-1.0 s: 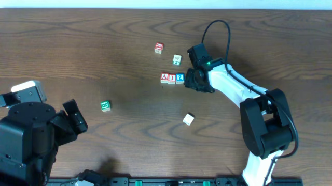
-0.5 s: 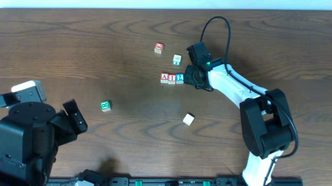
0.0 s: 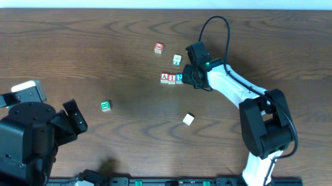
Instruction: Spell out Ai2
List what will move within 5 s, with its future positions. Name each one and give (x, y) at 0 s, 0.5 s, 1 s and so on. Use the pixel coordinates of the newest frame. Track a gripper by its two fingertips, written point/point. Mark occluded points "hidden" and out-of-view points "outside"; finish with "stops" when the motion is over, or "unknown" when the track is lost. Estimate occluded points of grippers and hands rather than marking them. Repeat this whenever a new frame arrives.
left gripper: (25, 116)/(73, 100) (25, 116)/(73, 100) (23, 114)/(72, 98) (22, 85)/(80, 81) outside outside outside outside outside (80, 111)/(112, 108) (85, 113)/(116, 110)
right gripper: (184, 80)/(185, 77) (183, 80)/(184, 77) (186, 71)/(187, 64) (204, 65)/(204, 50) (240, 99)/(273, 85) (291, 141)/(319, 131) (274, 154)/(302, 146) (239, 143)/(273, 134) (227, 132)/(258, 122) (215, 120)/(243, 110) (210, 115)/(237, 108)

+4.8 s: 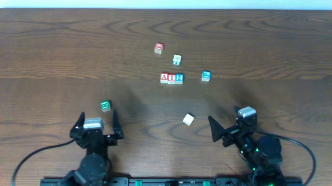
left gripper: (83, 112)/(115, 109) (88, 115)/(118, 112) (88, 115)/(118, 112) (53, 130)/(78, 114) (42, 135)/(66, 114) (52, 128)/(79, 111) (65, 120)/(95, 109) (67, 118)/(98, 107) (61, 120)/(92, 107) stops
right gripper: (209, 116)/(236, 106) (212, 114)/(239, 110) (213, 114)/(240, 111) (226, 108)/(253, 107) (231, 106)/(259, 106) (231, 106)/(261, 105) (231, 107)/(262, 105) (234, 107)/(266, 105) (240, 106)/(273, 105) stops

